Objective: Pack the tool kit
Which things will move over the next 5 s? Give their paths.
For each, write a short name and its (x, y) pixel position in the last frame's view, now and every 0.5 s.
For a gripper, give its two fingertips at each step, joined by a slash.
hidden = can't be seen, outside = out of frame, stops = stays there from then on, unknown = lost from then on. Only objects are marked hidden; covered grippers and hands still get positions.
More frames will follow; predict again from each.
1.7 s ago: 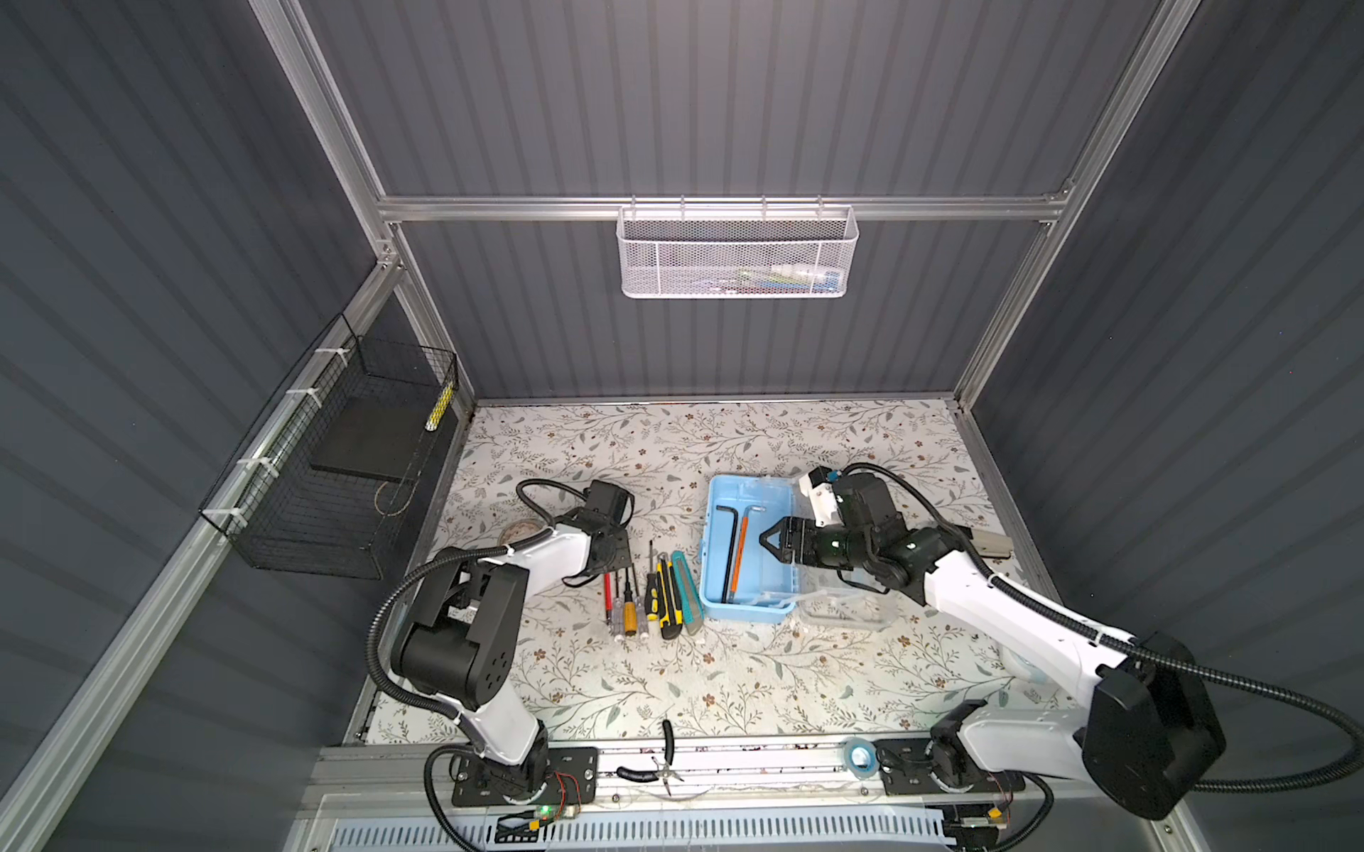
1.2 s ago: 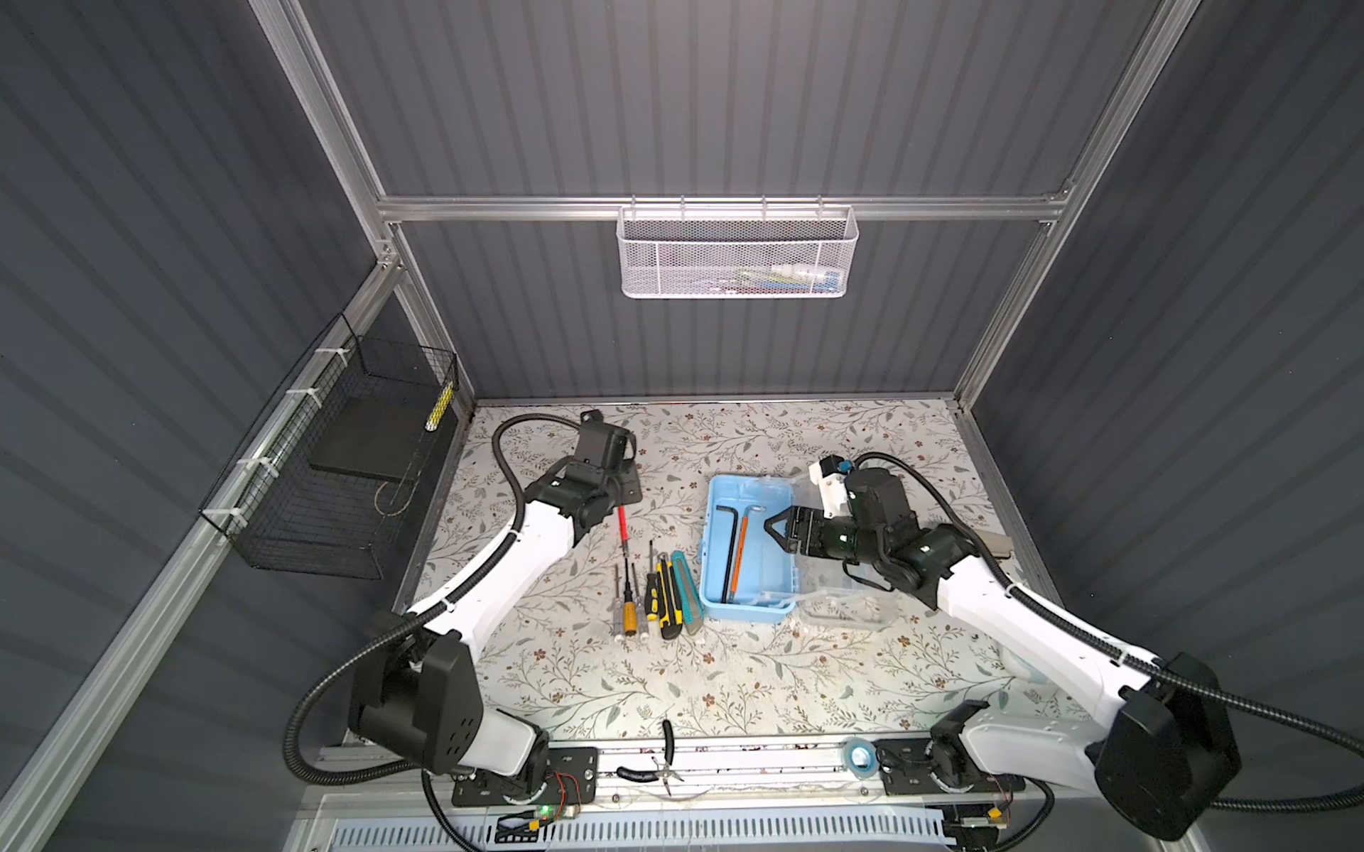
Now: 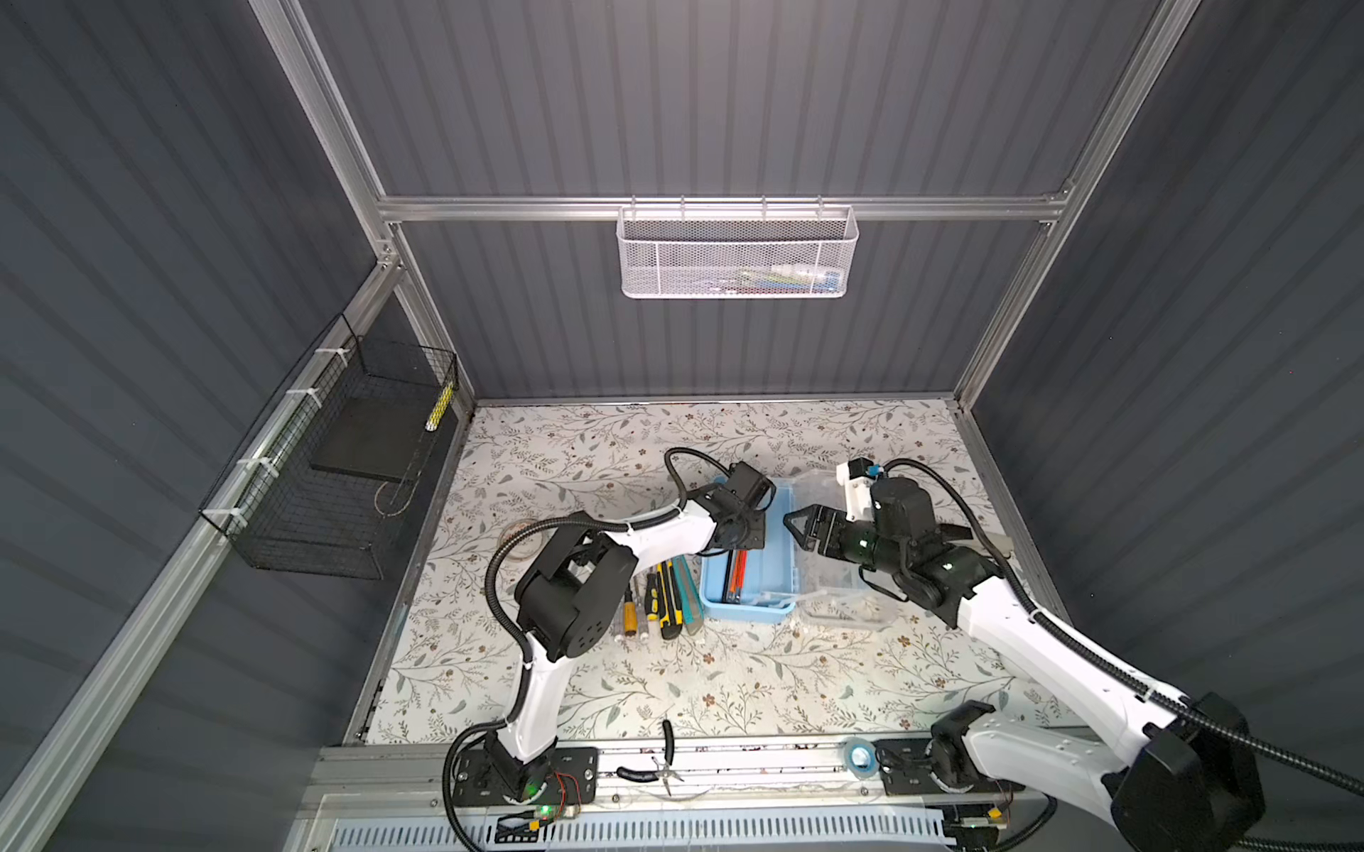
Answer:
yellow and black utility knife: (667, 596) (667, 596) (667, 596) (667, 596) (667, 596) (667, 596) (667, 596) (667, 596) (667, 588) (667, 577) (735, 530)
robot's left gripper: (743, 531)/(748, 532) (735, 507)/(754, 508) (684, 526)/(703, 527) (660, 576)/(679, 574) (658, 589)/(677, 587) (661, 595)/(680, 592) (661, 594)/(681, 592) (661, 592)/(681, 590) (661, 590)/(679, 589) (659, 570)/(677, 569) (731, 512)/(749, 511)
robot's right gripper: (785, 518)/(815, 526) (785, 520)/(816, 528) (785, 521)/(815, 527) (780, 526)/(810, 532) (776, 525)/(807, 531) (773, 527)/(804, 534) (771, 529)/(802, 535) (769, 528)/(799, 534) (769, 527)/(799, 534) (776, 521)/(807, 527) (818, 495)/(850, 503)

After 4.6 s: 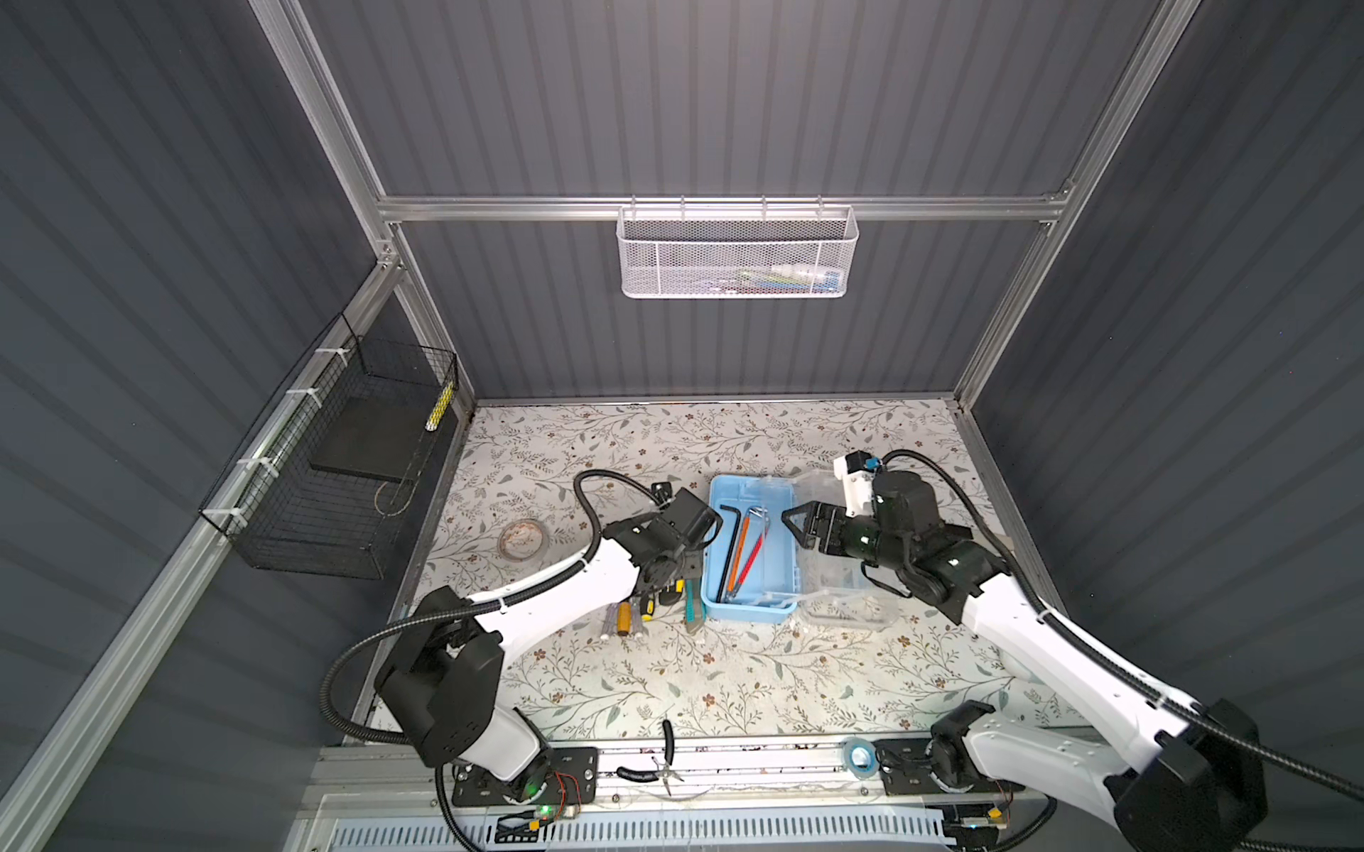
yellow and black utility knife: (674, 564) (750, 522) (795, 532) stops
robot's left gripper: (665, 557)/(684, 555) (748, 511)/(766, 510) (790, 524)/(807, 522) (792, 519)/(821, 516) (747, 499)/(782, 499) (667, 513)/(705, 510) (673, 539)/(707, 537) (671, 568)/(700, 566) (671, 581)/(703, 580) (670, 586)/(701, 586) (673, 587)/(691, 587)
robot's right gripper: (784, 515)/(815, 521) (821, 497)/(852, 505) (823, 515)/(855, 524) (826, 517)/(858, 526) (824, 516)/(855, 524) (813, 522)/(846, 528) (826, 540)/(860, 547) (809, 540)/(845, 548) (806, 536)/(840, 544) stops

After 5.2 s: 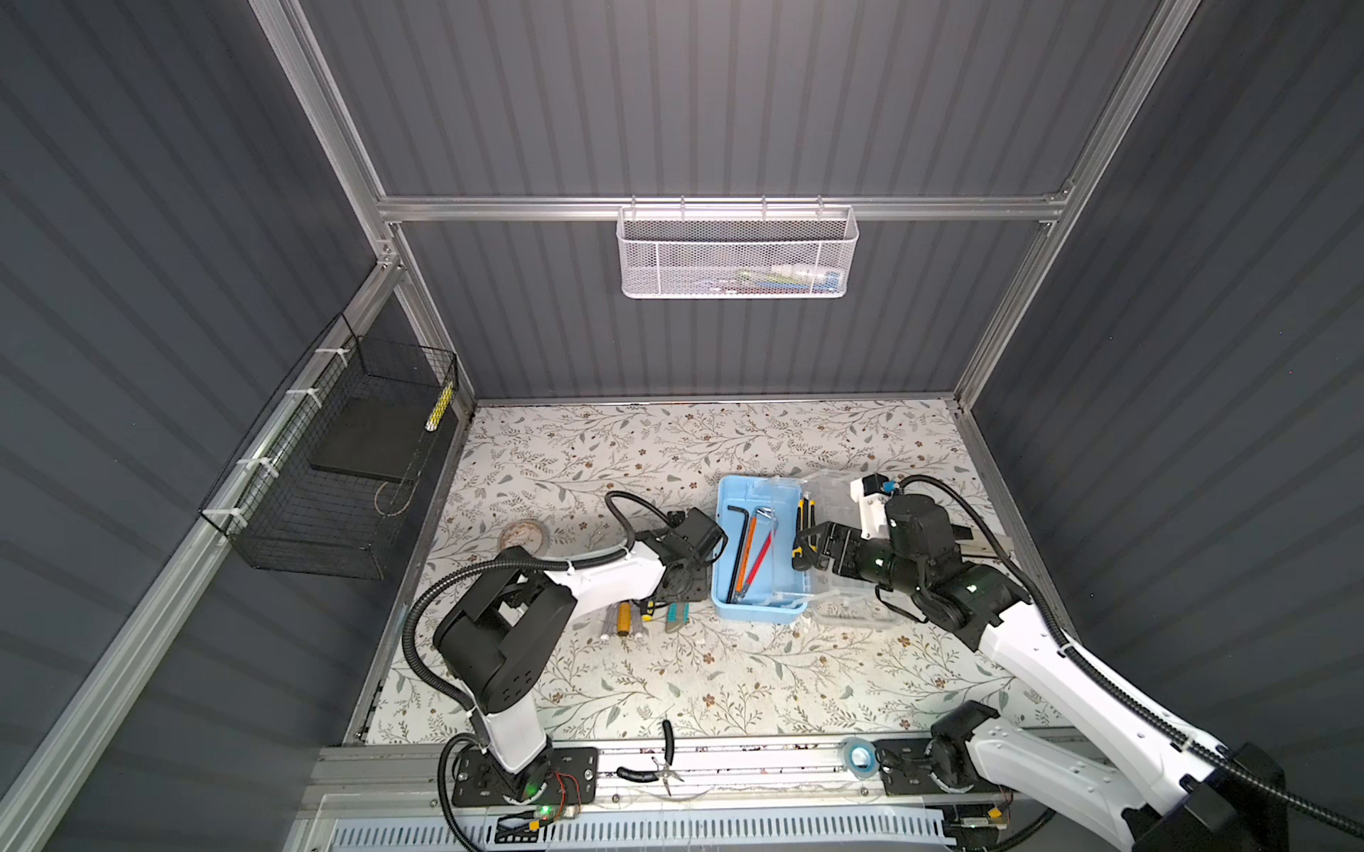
teal utility knife: (680, 588) (678, 588) (695, 532) (734, 531) (773, 529) (784, 530) stops
robot's left gripper: (671, 587)/(692, 586) (672, 587)/(686, 587) (687, 529)/(702, 529) (771, 501)/(785, 502) (787, 510)/(802, 511) (777, 514)/(809, 517) (726, 506)/(760, 510) (648, 559)/(676, 560) (639, 588)/(661, 588) stops
robot's right gripper: (798, 536)/(831, 544) (797, 534)/(829, 542) (807, 527)/(840, 535) (824, 524)/(858, 532) (828, 524)/(863, 532) (829, 523)/(864, 532) (821, 529)/(854, 536) (803, 538)/(834, 544) stops

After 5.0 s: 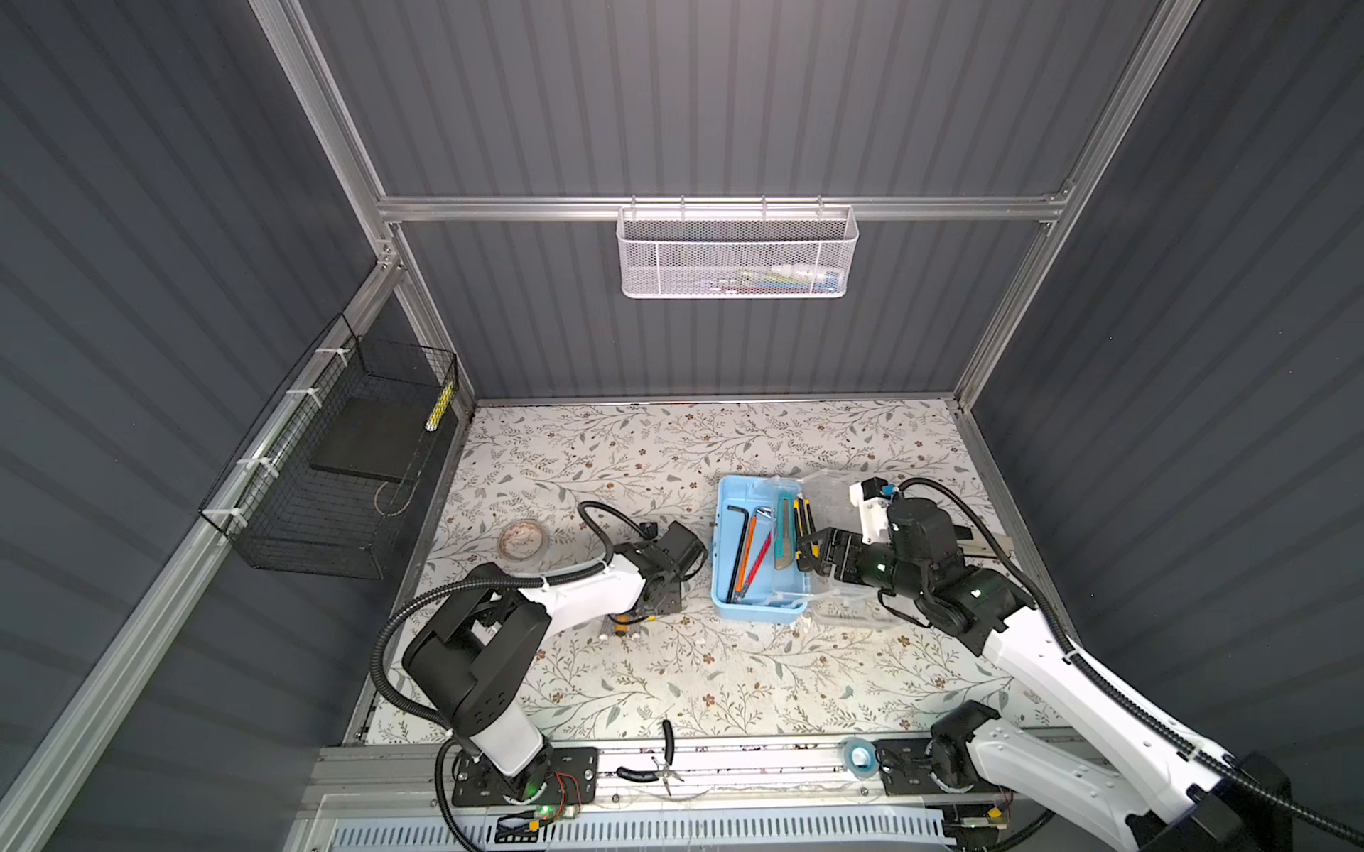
black and yellow screwdriver: (650, 584) hidden (818, 505) (831, 516) (846, 529) stops
robot's left gripper: (643, 598)/(656, 597) (676, 542)/(689, 541) (800, 514)/(813, 515) (838, 527)/(851, 527) (847, 541)/(862, 540) (846, 538)/(866, 539) (746, 486)/(776, 488) (628, 538)/(647, 536) (622, 592)/(633, 590) (601, 604)/(611, 602) (602, 610)/(614, 607)
robot's right gripper: (799, 542)/(830, 549) (816, 534)/(850, 540) (869, 518)/(905, 530) (874, 526)/(910, 539) (872, 531)/(908, 543) (870, 531)/(906, 543) (851, 533)/(885, 544) (827, 534)/(860, 543) (819, 532)/(852, 541) stops

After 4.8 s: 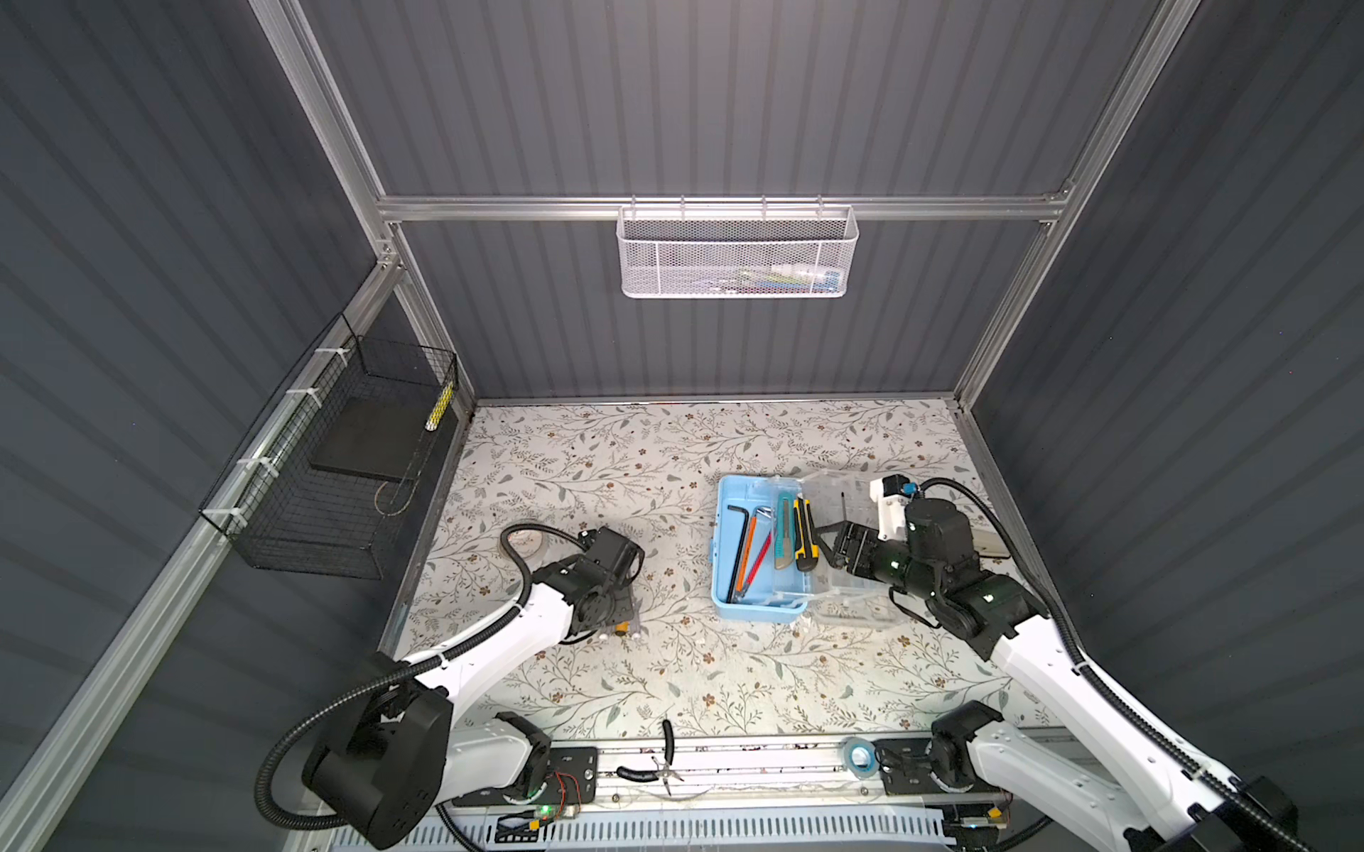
slim clear-handled screwdriver: (612, 601) (612, 601) hidden hidden hidden (827, 481) (840, 503) hidden hidden (840, 528) (840, 528)
robot's left gripper: (601, 608)/(611, 606) (603, 607)/(616, 605) (598, 611)/(611, 608) (600, 609)/(608, 607) (647, 507)/(656, 504) (800, 506)/(809, 505) (847, 517)/(855, 516) (846, 528)/(854, 527) (834, 531)/(853, 530) (814, 526)/(841, 526) (690, 515)/(718, 510)
robot's right gripper: (815, 533)/(846, 542) (815, 536)/(846, 545) (814, 536)/(846, 545) (816, 539)/(848, 548) (842, 524)/(874, 534) (881, 528)/(915, 544) (882, 534)/(916, 550) (882, 536)/(916, 552) (878, 540)/(913, 556) (870, 542)/(904, 557) (807, 541)/(842, 543)

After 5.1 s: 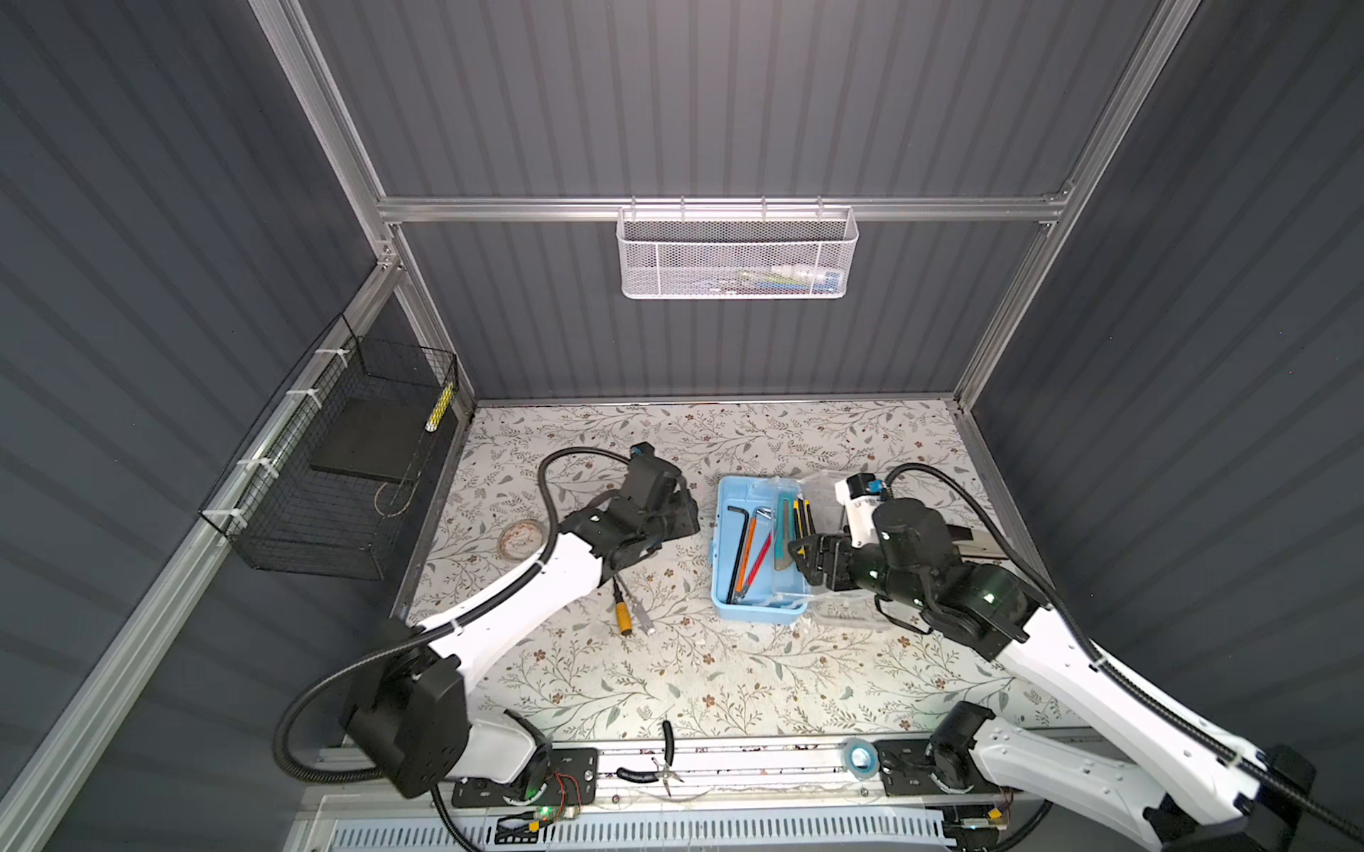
clear-handled screwdriver: (631, 599) (631, 599) (631, 599) (631, 599) (631, 599) hidden hidden hidden hidden (882, 524) hidden
robot's left gripper: (666, 514)/(695, 507) (596, 534)/(624, 521) (580, 553)/(605, 537) (563, 567)/(585, 548) (565, 568)/(585, 550) (564, 571)/(585, 553) (565, 572)/(585, 554) (570, 569)/(591, 552) (664, 546)/(691, 542) (683, 550)/(711, 548) (682, 550)/(710, 547)
robot's right gripper: (789, 546)/(826, 544) (694, 557)/(731, 545) (654, 591)/(680, 579) (630, 609)/(649, 597) (638, 616)/(656, 602) (640, 611)/(655, 599) (646, 605)/(653, 599) (685, 565)/(692, 560) (847, 526)/(856, 526) (877, 548)/(887, 549) (866, 550)/(881, 551)

